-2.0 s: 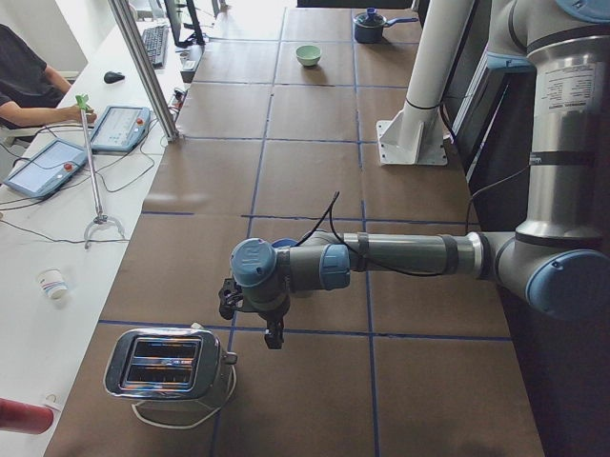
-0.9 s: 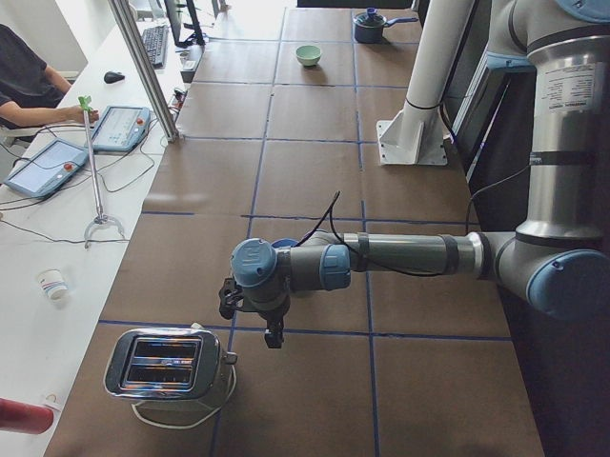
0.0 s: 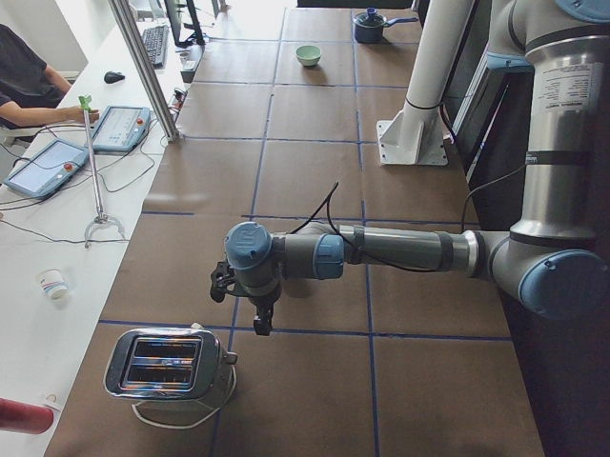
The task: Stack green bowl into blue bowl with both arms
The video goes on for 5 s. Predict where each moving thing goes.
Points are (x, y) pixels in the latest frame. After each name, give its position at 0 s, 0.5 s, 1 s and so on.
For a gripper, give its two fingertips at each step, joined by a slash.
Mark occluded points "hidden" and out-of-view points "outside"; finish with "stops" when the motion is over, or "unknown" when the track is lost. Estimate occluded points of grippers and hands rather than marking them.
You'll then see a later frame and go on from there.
blue bowl: hidden (286, 259) (286, 259) (286, 259) (286, 259) (286, 259) (286, 259) hidden hidden hidden (304, 137)
robot's left gripper: (270, 328)/(275, 294) (259, 308)/(268, 276) (275, 290)/(279, 260) (285, 291)/(286, 264) (288, 289)/(288, 264) (290, 290)/(290, 270) (291, 276)/(291, 275) (286, 245)/(286, 243) (275, 187)/(275, 186) (291, 155)/(291, 154) (311, 147)/(311, 146)

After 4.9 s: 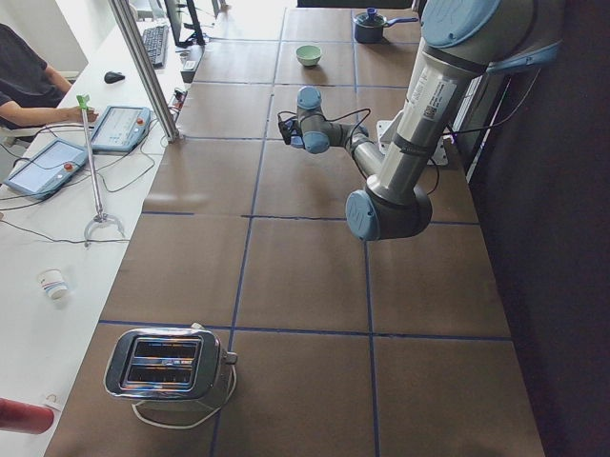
green bowl: (308, 55) (308, 55) (308, 55) (308, 55) (308, 55) (308, 55) (307, 55) (305, 53) (303, 50) (298, 57) (298, 75)
robot's left gripper: (307, 148)/(307, 147) (316, 145)/(315, 144) (314, 148)/(309, 137) (300, 148)/(291, 129) (294, 147)/(285, 126) (292, 164)/(284, 142) (292, 165)/(285, 142) (294, 167)/(287, 144) (289, 187)/(289, 163) (279, 218)/(279, 194) (260, 256)/(266, 232)
robot's right gripper: (302, 3)/outside (302, 3)/outside (302, 3)/outside (301, 14)/(302, 9) (306, 31)/(307, 27) (309, 50)/(311, 45) (312, 56)/(313, 51) (312, 55)/(312, 54) (308, 51)/(308, 51) (300, 57)/(300, 58) (297, 73)/(297, 73)

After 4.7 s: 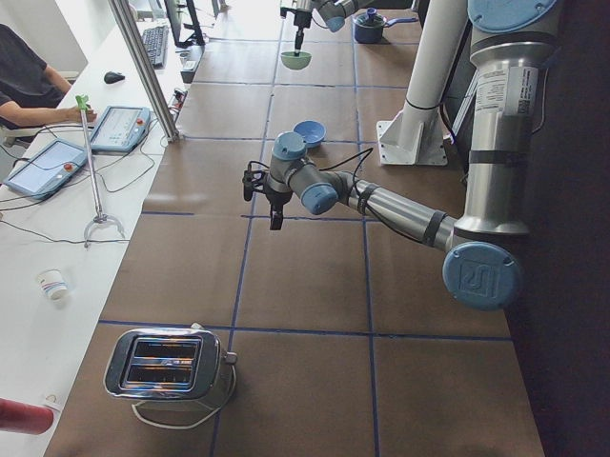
green bowl: (295, 60) (300, 86) (305, 106) (307, 111) (309, 116) (310, 120) (309, 124) stops
robot's left gripper: (271, 234)/(271, 210) (256, 270)/(265, 246) (255, 286)/(267, 262) (255, 287)/(267, 263) (255, 287)/(267, 263) (255, 288)/(267, 264) (255, 289)/(267, 265) (255, 291)/(267, 266) (256, 314)/(268, 284) (268, 339)/(277, 305) (272, 345)/(281, 310)
robot's right gripper: (298, 63)/(298, 63) (298, 85)/(298, 85) (310, 111)/(310, 111) (315, 116)/(315, 116) (313, 116)/(313, 116) (311, 116)/(311, 115) (308, 112)/(310, 110) (298, 98)/(300, 93) (286, 66)/(284, 58) (289, 32)/(286, 24) (304, 17)/(301, 11)

